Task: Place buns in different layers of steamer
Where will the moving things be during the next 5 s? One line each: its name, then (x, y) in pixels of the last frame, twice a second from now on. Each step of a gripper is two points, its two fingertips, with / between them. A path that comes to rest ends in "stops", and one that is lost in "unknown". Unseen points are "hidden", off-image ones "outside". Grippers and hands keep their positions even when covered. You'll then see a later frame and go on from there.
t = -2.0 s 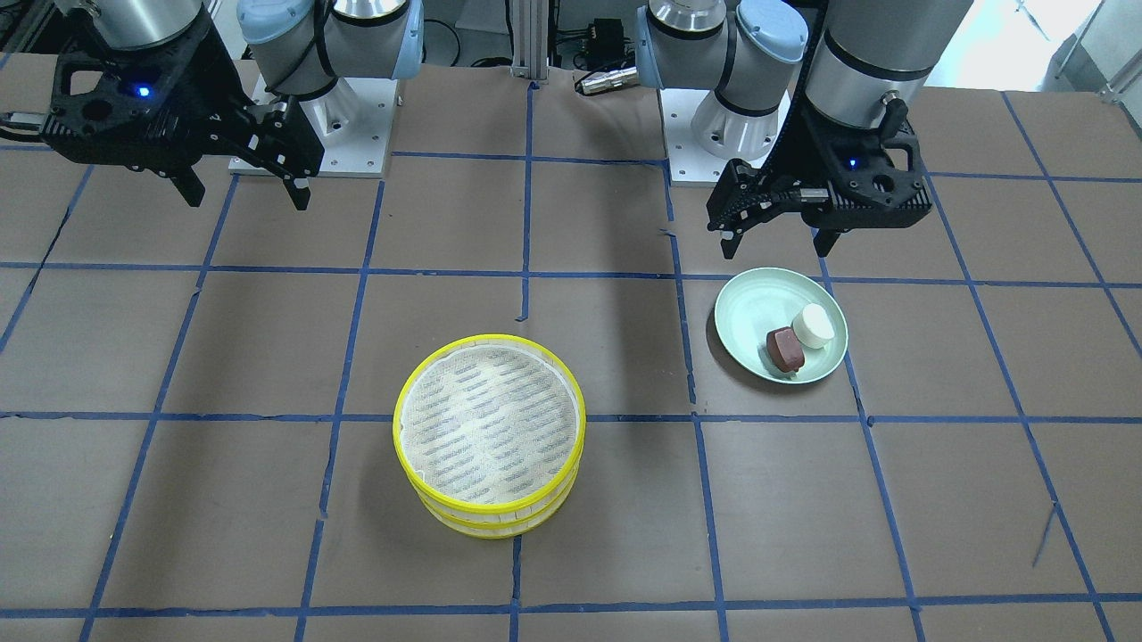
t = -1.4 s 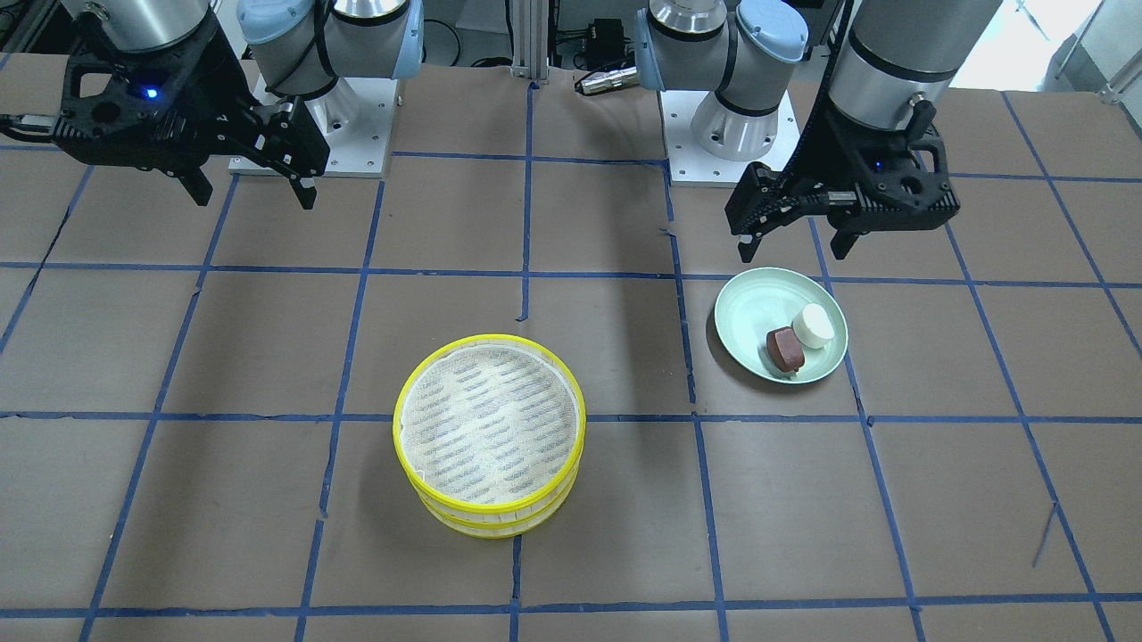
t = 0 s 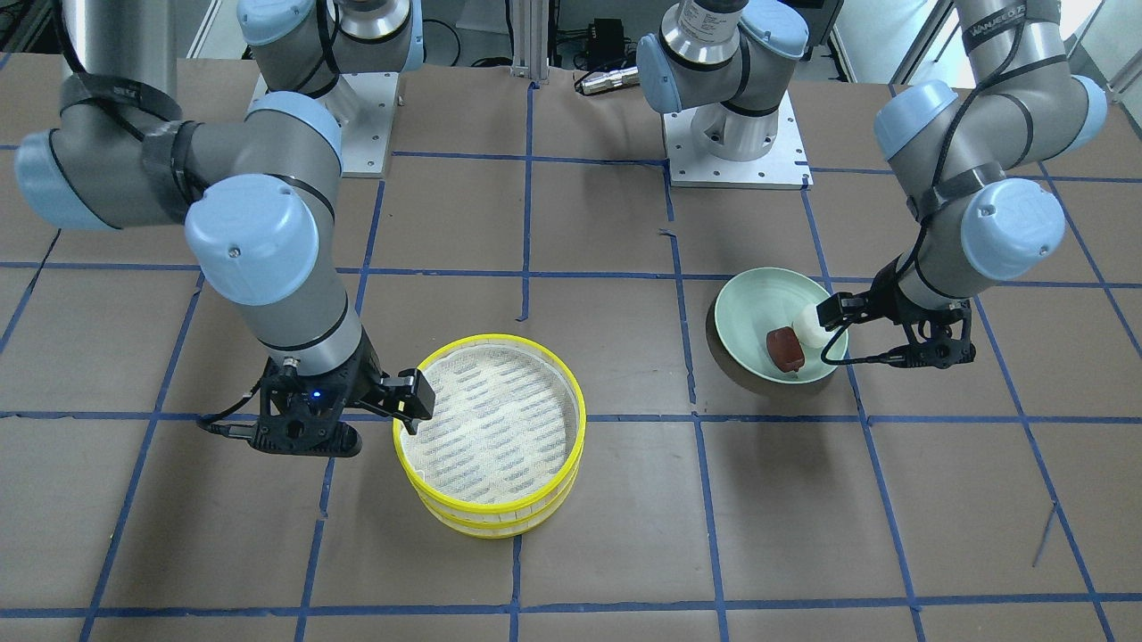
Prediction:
yellow-rimmed steamer layer: (489, 428) (489, 428) (491, 441) (488, 452) (454, 443) (373, 435) (229, 427) (180, 422) (169, 419) (159, 416) (157, 416)
white bun: (814, 325) (814, 325) (814, 325) (814, 325) (814, 325) (819, 328) (831, 336) (759, 371) (653, 417) (547, 463) (507, 469)
robot's left gripper: (890, 318)/(828, 324) (868, 327)/(813, 332) (856, 323)/(806, 327) (851, 320)/(802, 326) (844, 319)/(801, 324) (834, 322)/(811, 324) (835, 324)/(833, 325) (874, 309)/(871, 309) (722, 350)/(719, 350) (552, 453)/(549, 453) (539, 458)/(510, 455)
robot's right gripper: (406, 425)/(329, 422) (431, 447)/(362, 444) (423, 441)/(385, 440) (401, 440)/(393, 440) (391, 433)/(383, 433) (282, 424)/(274, 424) (109, 420)/(100, 420) (51, 414)/(42, 415) stops

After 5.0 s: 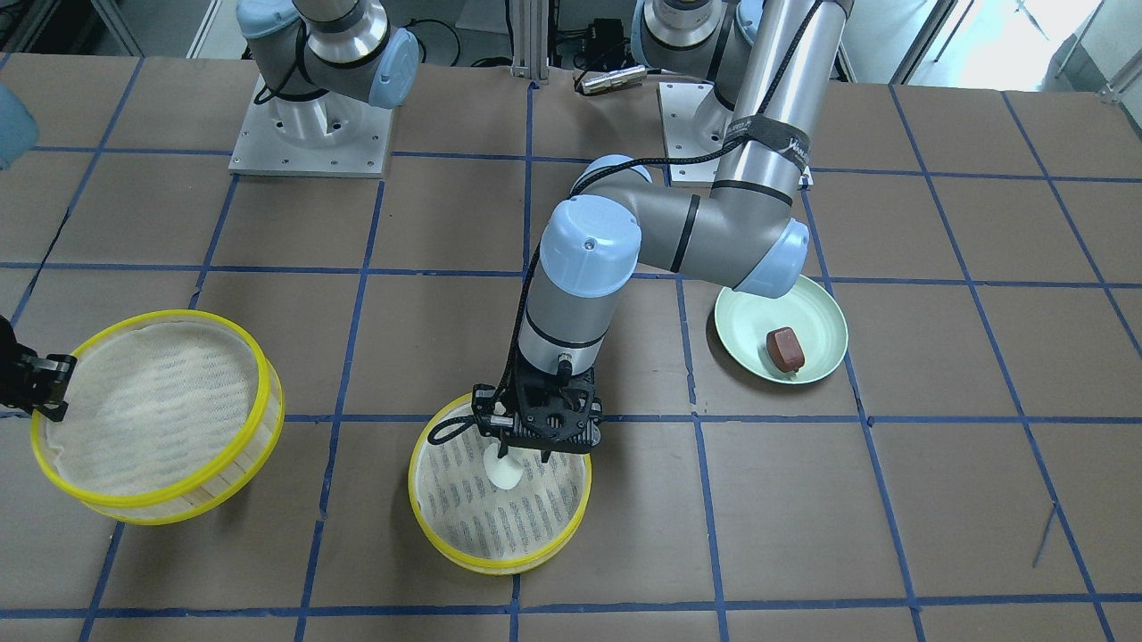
yellow-rimmed steamer layer: (157, 416) (167, 423) (253, 436) (397, 454) (464, 469) (488, 471) (498, 469) (497, 465) stops
brown bun: (785, 350) (785, 350) (785, 350) (785, 350) (785, 350) (785, 350) (785, 350) (789, 353) (792, 357) (740, 365) (687, 373)
robot's left gripper: (539, 458)/(510, 455) (618, 430)/(542, 420) (769, 389)/(693, 386) (850, 339)/(784, 347) (837, 325)/(780, 335) (822, 332)/(769, 343) (810, 335)/(768, 345) (791, 344)/(786, 346) (781, 342)/(775, 343) (725, 345)/(719, 346) (683, 362)/(678, 362)
robot's right gripper: (58, 413)/(49, 413) (58, 412)/(49, 412) (151, 420)/(143, 418) (332, 421)/(325, 419) (389, 434)/(382, 431) (406, 434)/(400, 432) (412, 436)/(405, 433) (412, 432)/(405, 429) (412, 426)/(406, 424) (422, 423)/(398, 415) (363, 390)/(285, 376)

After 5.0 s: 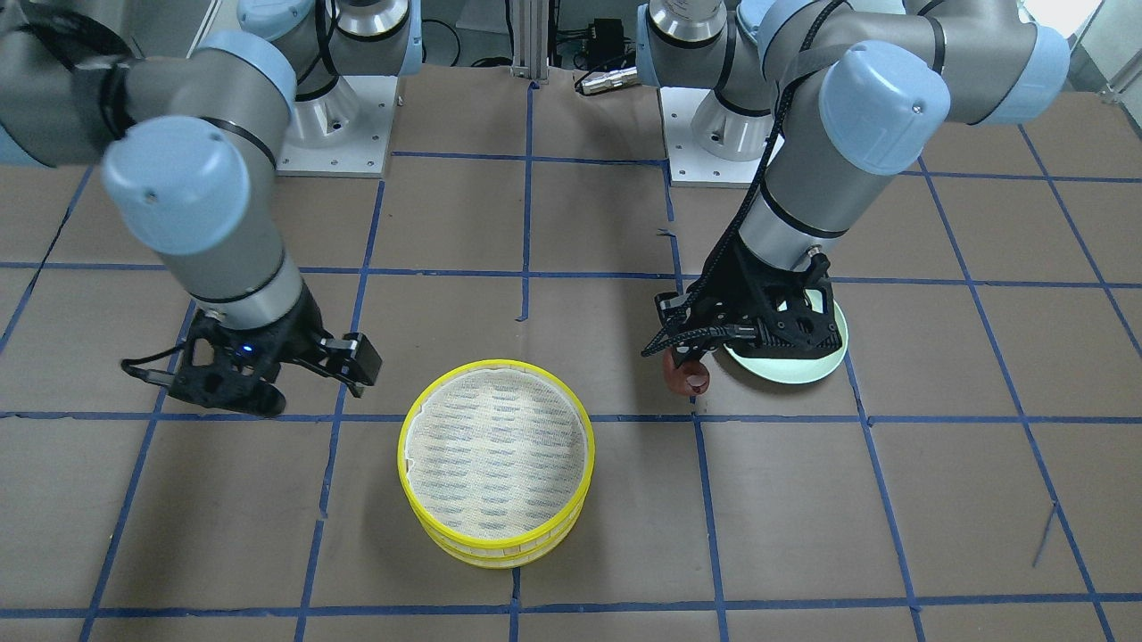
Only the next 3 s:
brown bun: (687, 373) (590, 402) (482, 412) (472, 403) stops
robot's left gripper: (683, 362)/(678, 362) (572, 389)/(566, 388) (534, 405)/(492, 400) (640, 401)/(561, 388) (819, 297)/(740, 289) (842, 229)/(765, 226) (837, 224)/(761, 220)
robot's right gripper: (363, 390)/(285, 376) (318, 274)/(230, 264) (309, 201)/(216, 193) (301, 212)/(204, 207) (295, 216)/(195, 215) (309, 215)/(211, 216) (311, 215)/(213, 217)

